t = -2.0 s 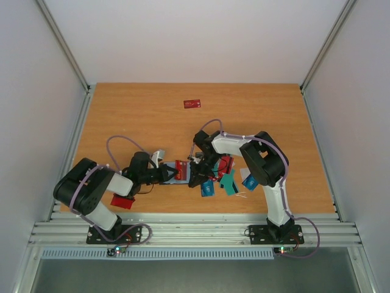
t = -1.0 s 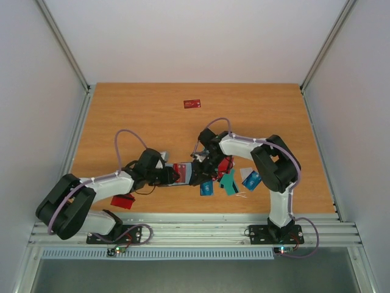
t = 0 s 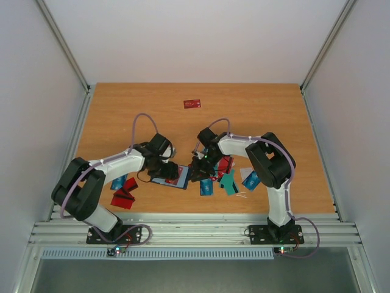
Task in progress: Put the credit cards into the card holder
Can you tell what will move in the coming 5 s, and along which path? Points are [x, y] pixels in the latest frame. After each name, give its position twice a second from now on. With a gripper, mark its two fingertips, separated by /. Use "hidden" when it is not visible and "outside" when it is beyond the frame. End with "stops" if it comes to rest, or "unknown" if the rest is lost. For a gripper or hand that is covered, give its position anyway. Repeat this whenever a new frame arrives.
robot's left gripper: [168, 175]/[179, 177] [171, 176]/[182, 178] [174, 177]/[184, 179] [168, 170]/[181, 172] [147, 168]/[161, 170] [149, 173]/[154, 174] [155, 174]/[155, 174] [156, 175]/[157, 175] [157, 176]/[158, 176] [159, 176]/[160, 176] [166, 178]/[166, 178]
robot's right gripper: [188, 181]/[191, 181] [186, 180]/[189, 181] [186, 180]/[188, 180] [187, 180]/[189, 181] [189, 180]/[192, 180] [190, 181]/[194, 181] [188, 177]/[194, 177] [187, 174]/[193, 175] [187, 175]/[191, 176] [184, 171]/[187, 171] [176, 170]/[179, 170]

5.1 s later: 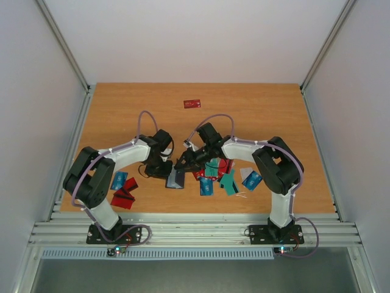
dark blue card holder: [174, 176] [180, 177] [180, 177] [181, 178] [181, 178] stops
robot's left gripper: [168, 179]/[168, 179] [170, 181]/[172, 181] [161, 173]/[169, 172] [163, 179]/[169, 178] [170, 179]/[175, 178] [173, 179]/[177, 178] [173, 179]/[178, 178] [175, 177]/[179, 176] [175, 177]/[179, 175] [174, 174]/[181, 172] [175, 170]/[181, 169]
robot's right gripper: [175, 171]/[178, 171] [175, 174]/[179, 175] [176, 175]/[179, 175] [178, 175]/[181, 175] [178, 176]/[181, 175] [178, 176]/[181, 176] [178, 176]/[181, 176] [179, 176]/[181, 176] stops

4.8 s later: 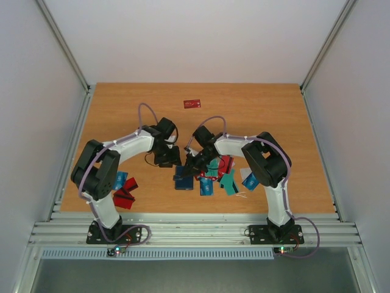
robot's left gripper: [175, 166]/[182, 165] [176, 170]/[182, 170] [176, 170]/[182, 170] [175, 170]/[181, 171] [173, 167]/[183, 168] [171, 180]/[181, 181] [172, 182]/[182, 183] [172, 182]/[181, 182] [173, 177]/[183, 177] [174, 180]/[183, 180] [169, 174]/[184, 177]

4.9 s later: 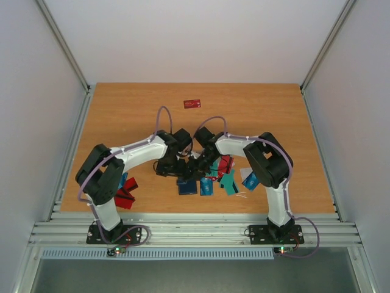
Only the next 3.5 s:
robot's left gripper: [169, 176]/[183, 179] [162, 172]/[180, 175] [127, 144]/[151, 147] [102, 144]/[126, 141] [107, 143]/[129, 141] [114, 136]/[135, 135] [117, 133]/[138, 134] [118, 133]/[138, 134]
robot's right gripper: [184, 180]/[186, 180] [196, 179]/[205, 172] [221, 150]/[240, 136] [254, 142]/[278, 136] [254, 155]/[276, 149] [252, 138]/[272, 131] stops

